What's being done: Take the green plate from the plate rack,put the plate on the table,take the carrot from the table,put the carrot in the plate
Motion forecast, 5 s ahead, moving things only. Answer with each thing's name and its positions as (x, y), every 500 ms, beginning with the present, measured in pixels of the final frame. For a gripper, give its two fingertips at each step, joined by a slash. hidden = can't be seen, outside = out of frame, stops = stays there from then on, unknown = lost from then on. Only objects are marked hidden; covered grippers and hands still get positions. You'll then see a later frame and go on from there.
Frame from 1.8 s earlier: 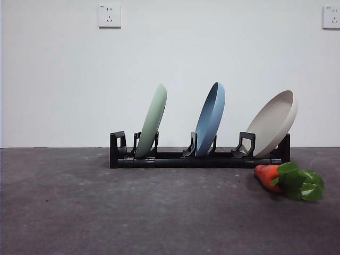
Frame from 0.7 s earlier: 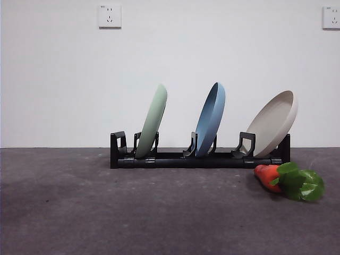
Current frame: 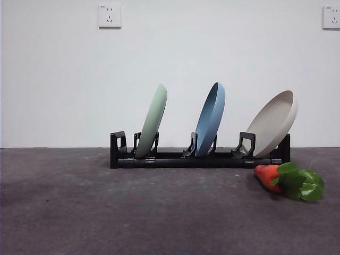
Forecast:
green plate: (151, 121) (151, 121) (151, 121) (151, 121) (152, 121) (151, 101) (146, 50) (142, 105) (144, 171) (147, 186) (147, 186)
left gripper: outside outside (133, 68)/(165, 55) (147, 100)/(171, 95) (159, 101)/(167, 101) (164, 81)/(167, 82) outside (156, 157)/(160, 160) (158, 181)/(163, 187) (160, 153)/(178, 164) outside

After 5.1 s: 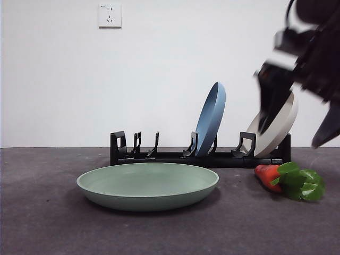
carrot with green leaves: (290, 181) (289, 180) (264, 147) (192, 156) (175, 174) (172, 180) stops
right gripper: (261, 134)/(313, 147) (253, 177)/(293, 173) (240, 142)/(268, 138) (167, 151)/(192, 146) (149, 172)/(176, 166) (170, 68)/(225, 94) outside outside outside outside outside

